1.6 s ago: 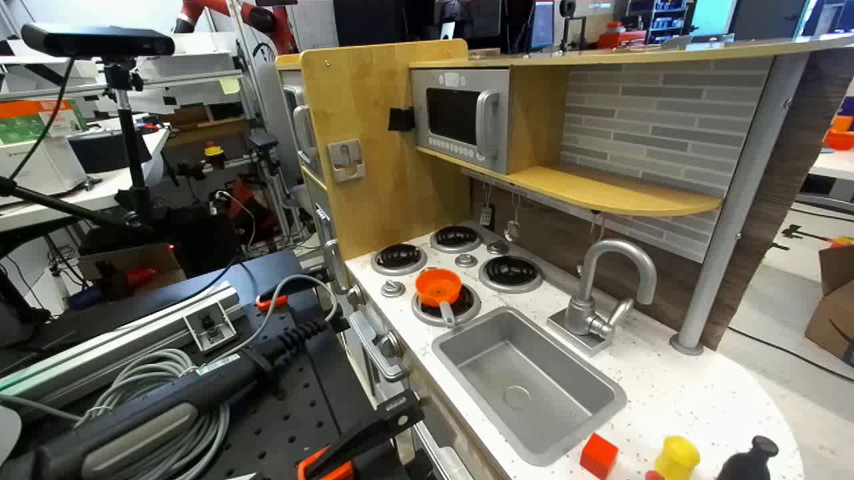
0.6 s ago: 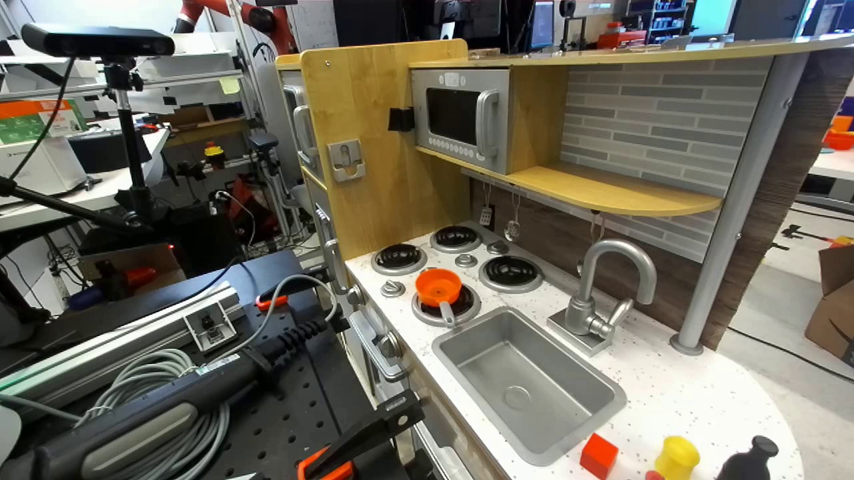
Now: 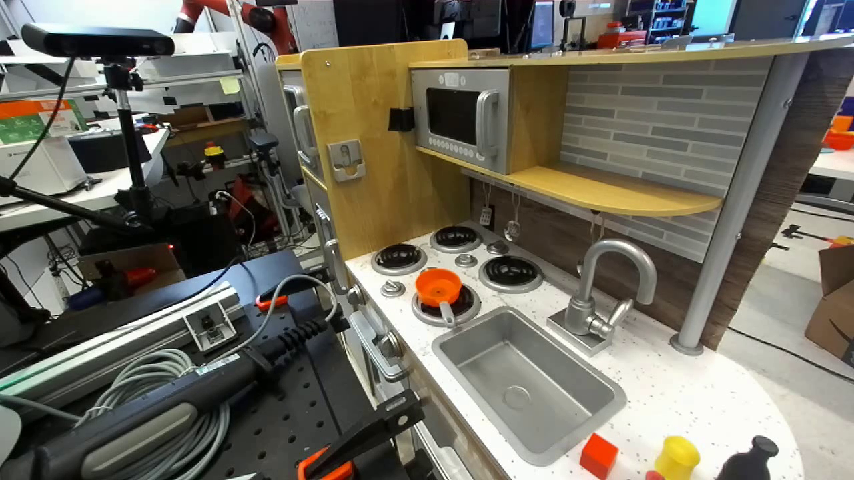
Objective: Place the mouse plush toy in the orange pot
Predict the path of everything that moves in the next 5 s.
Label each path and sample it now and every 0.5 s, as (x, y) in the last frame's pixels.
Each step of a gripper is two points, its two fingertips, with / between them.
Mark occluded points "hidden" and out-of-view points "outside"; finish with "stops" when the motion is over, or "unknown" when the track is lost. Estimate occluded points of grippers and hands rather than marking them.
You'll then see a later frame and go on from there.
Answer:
gripper: outside outside outside outside outside outside outside outside (422, 13)/(368, 14) (516, 174)/(452, 150) (582, 378)/(514, 305)

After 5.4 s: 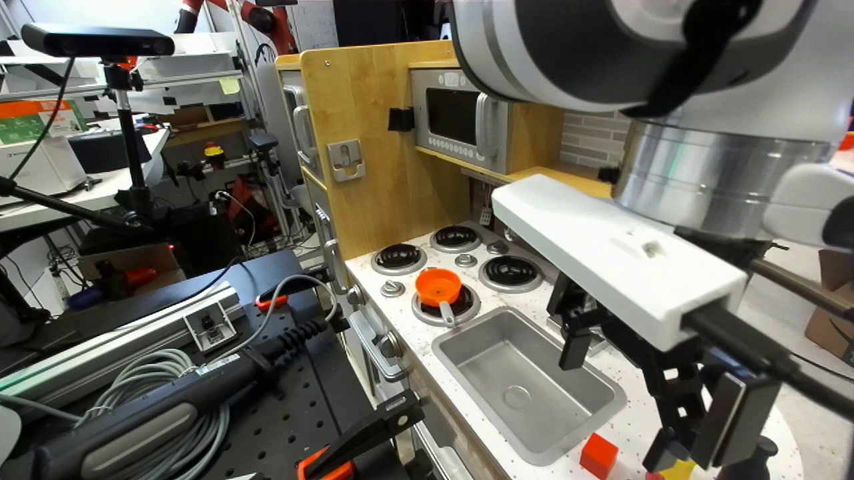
grey mouse plush toy: (650, 477) (650, 477) (650, 477) (650, 477) (650, 477) (650, 477) hidden (654, 475) (644, 439) (613, 378) (537, 334)
gripper: (654, 463)/(572, 372) outside/(604, 410) outside/(624, 439) outside/(624, 465) outside/(633, 473) outside outside outside (666, 444)/(655, 436) (628, 373)/(618, 367) (550, 322)/(543, 318)

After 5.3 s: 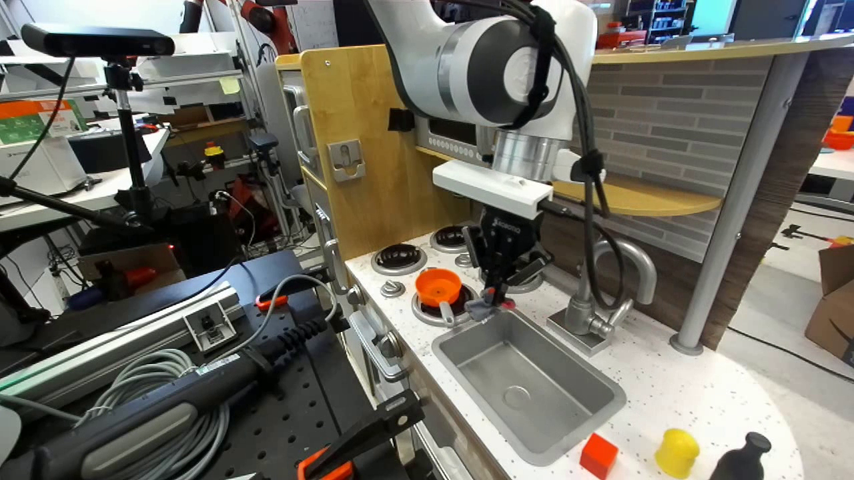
grey mouse plush toy: (486, 305) (447, 295) (431, 279) (438, 272) (452, 268) (445, 272) (444, 278) (445, 285) stops
gripper: (497, 303)/(491, 300) (458, 291)/(452, 288) (440, 274)/(435, 272) (443, 267)/(438, 265) (463, 262)/(459, 260) (454, 263)/(450, 261) (452, 273)/(446, 270) (461, 275)/(439, 264) (467, 274)/(438, 259) (470, 305)/(443, 282) (466, 318)/(436, 292)

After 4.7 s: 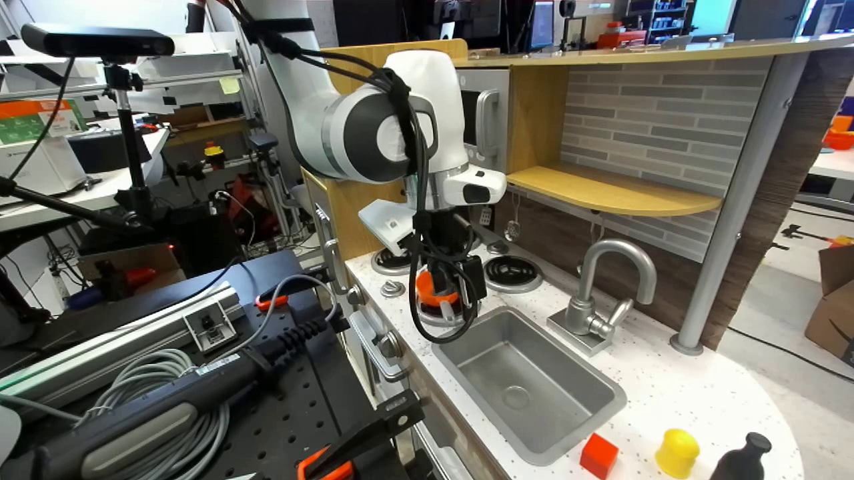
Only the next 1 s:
gripper: (470, 316)/(441, 291) (460, 305)/(428, 279) (461, 285)/(423, 257)

